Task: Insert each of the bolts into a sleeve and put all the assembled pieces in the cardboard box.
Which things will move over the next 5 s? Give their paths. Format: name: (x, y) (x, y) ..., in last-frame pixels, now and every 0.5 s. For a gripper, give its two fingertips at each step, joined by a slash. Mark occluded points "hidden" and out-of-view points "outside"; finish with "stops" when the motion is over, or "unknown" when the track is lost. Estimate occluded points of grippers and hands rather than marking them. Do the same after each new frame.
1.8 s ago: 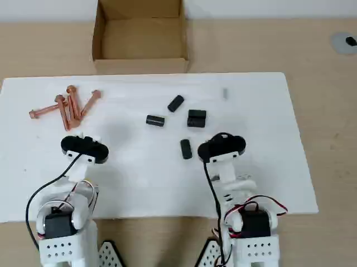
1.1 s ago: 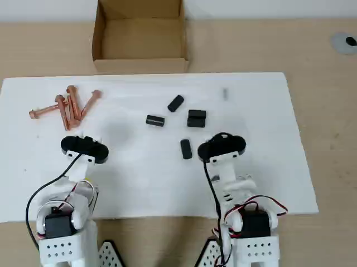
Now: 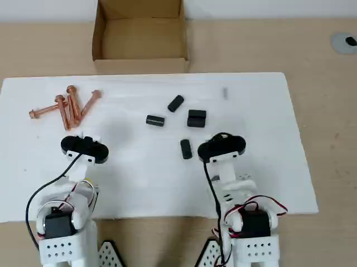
copper bolt: (63, 112) (63, 112) (63, 112) (63, 112) (63, 112) (63, 112) (63, 112) (63, 112) (64, 113) (67, 113) (71, 112)
copper bolt: (74, 102) (74, 102) (74, 102) (74, 102) (74, 102) (74, 102) (74, 102) (74, 102) (74, 102) (84, 104) (95, 106)
copper bolt: (72, 112) (72, 112) (72, 112) (72, 112) (72, 112) (72, 112) (72, 112) (72, 112) (72, 112) (75, 112) (80, 111)
copper bolt: (89, 106) (89, 106) (89, 106) (89, 106) (89, 106) (89, 106) (89, 106) (89, 106) (89, 106) (94, 109) (101, 116)
left gripper: (85, 145)/(91, 146) (85, 145)/(91, 146) (85, 144)/(91, 146) (77, 143)/(83, 144) (47, 133)/(54, 132) (38, 104)/(46, 102) (42, 106)/(53, 102) (44, 106)/(57, 102) (46, 106)/(61, 101) (53, 107)/(67, 100) (59, 107)/(72, 100)
right gripper: (214, 145)/(220, 144) (214, 145)/(220, 144) (214, 145)/(219, 143) (217, 144)/(222, 142) (229, 133)/(235, 132) (228, 105)/(234, 105) (205, 107)/(212, 105) (195, 108)/(203, 106) stops

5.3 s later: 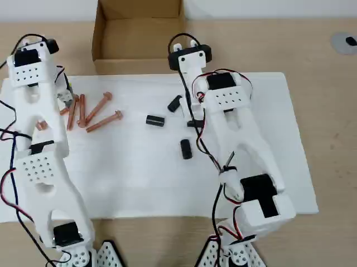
copper bolt: (73, 112) (74, 112) (78, 112) (83, 111) (82, 110) (78, 102) (62, 98) (42, 118) (27, 134) (34, 138) (40, 141)
copper bolt: (55, 117) (57, 116) (61, 114) (64, 112) (64, 112) hidden (58, 115) stops
copper bolt: (98, 108) (99, 108) (102, 111) (106, 115) (107, 115) (108, 115) (108, 115) (108, 115) (108, 115) hidden hidden
copper bolt: (82, 111) (83, 111) (87, 112) (91, 112) stops
black sleeve: (155, 121) (155, 121) (155, 121) (155, 121) (155, 121) (155, 121) (155, 121) (155, 121) (154, 124) (146, 142) (139, 160)
left gripper: (61, 106)/(73, 101) (65, 107)/(75, 103) (71, 106)/(82, 102) (78, 104)/(90, 101) (78, 104)/(88, 103) (73, 96)/(81, 94) (56, 93)/(64, 90) (34, 115)/(44, 110) (17, 134)/(28, 126) (24, 135)/(34, 128) (30, 137)/(40, 129)
right gripper: (195, 108)/(202, 106) (195, 108)/(202, 106) (193, 111)/(201, 108) (192, 115)/(201, 111) (192, 115)/(201, 111) (187, 113)/(196, 106) (176, 112)/(184, 101) (163, 118)/(171, 106) (152, 126)/(159, 112) (145, 140)/(153, 125) (138, 155)/(146, 138)

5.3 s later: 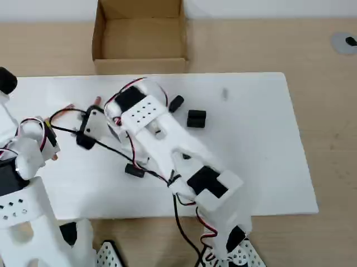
copper bolt: (44, 144) (44, 144) (44, 145) (44, 145) (44, 146) (44, 146) (24, 124) (25, 108) (56, 91) (65, 81) (93, 122)
black sleeve: (134, 171) (136, 171) (139, 170) (141, 167) (142, 166) (145, 162) hidden hidden (150, 105) (143, 122) (146, 117)
left gripper: (34, 137)/(43, 130) (34, 138)/(43, 131) (33, 138)/(43, 131) (33, 139)/(43, 131) (34, 140)/(44, 132) (34, 140)/(44, 132) (14, 121)/(25, 113) (14, 107)/(26, 98) (42, 89)/(56, 80) (46, 78)/(66, 68) (75, 117)/(96, 110)
right gripper: (134, 163)/(142, 146) (131, 171)/(139, 155) (132, 175)/(140, 161) (137, 173)/(144, 161) (139, 172)/(145, 161) (142, 167)/(148, 157) (150, 131)/(157, 123) (152, 110)/(163, 101) (144, 115)/(159, 104) (135, 128)/(152, 116) (137, 121)/(154, 110)

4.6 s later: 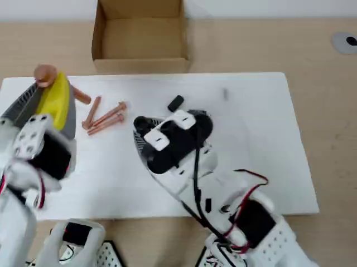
copper bolt: (60, 86) (102, 131) (106, 118) (123, 106) (124, 104) (121, 108) (120, 108) (120, 105) (118, 101) (114, 99) (111, 97)
black sleeve: (143, 126) (146, 115) (148, 118) (140, 127) (138, 131) (135, 130) (134, 131) (134, 131) (135, 129) (135, 127) (135, 126)
left gripper: (40, 83)/(61, 73) (84, 125)/(104, 119) (87, 117)/(109, 111) (109, 100)/(127, 98) (111, 98)/(129, 96) (107, 103)/(126, 101) (106, 103)/(126, 102) (106, 101)/(126, 99) (105, 97)/(123, 95) (103, 92)/(119, 89) (100, 89)/(116, 86)
right gripper: (134, 131)/(153, 118) (138, 118)/(155, 108) (139, 123)/(156, 113) (132, 131)/(146, 119) (131, 136)/(145, 123) (128, 135)/(142, 123) (128, 137)/(141, 124) (128, 136)/(141, 124) (128, 134)/(141, 122) (127, 132)/(142, 120) (127, 131)/(142, 118)

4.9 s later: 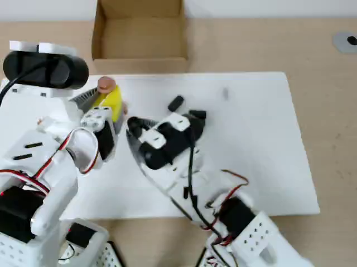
copper bolt: (112, 97) (109, 98) (127, 99) (120, 100) (120, 105) (120, 108) (120, 111) (123, 107) (126, 105) (123, 103) (128, 107)
left gripper: (101, 89)/(117, 86) (97, 89)/(114, 86) (114, 91)/(131, 89) (107, 92)/(124, 90) (107, 97)/(124, 94) (107, 100)/(124, 97) (107, 103)/(123, 101) (110, 98)/(127, 95) (114, 94)/(130, 92) (111, 92)/(126, 90) (116, 96)/(131, 93)

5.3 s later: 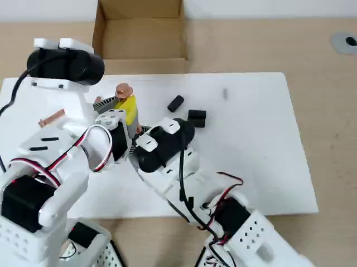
copper bolt: (131, 109) (117, 106) (117, 109) (121, 108) (124, 108) (124, 108) (124, 109) (125, 108) (126, 106) (129, 105) (130, 105)
left gripper: (119, 98)/(133, 95) (105, 95)/(120, 93) (105, 98)/(119, 96) (109, 97)/(124, 95) (113, 96)/(128, 94) (113, 96)/(128, 94) (114, 96)/(128, 95) (115, 95)/(129, 93) (116, 93)/(130, 92) (120, 91)/(133, 90) (122, 91)/(134, 91)

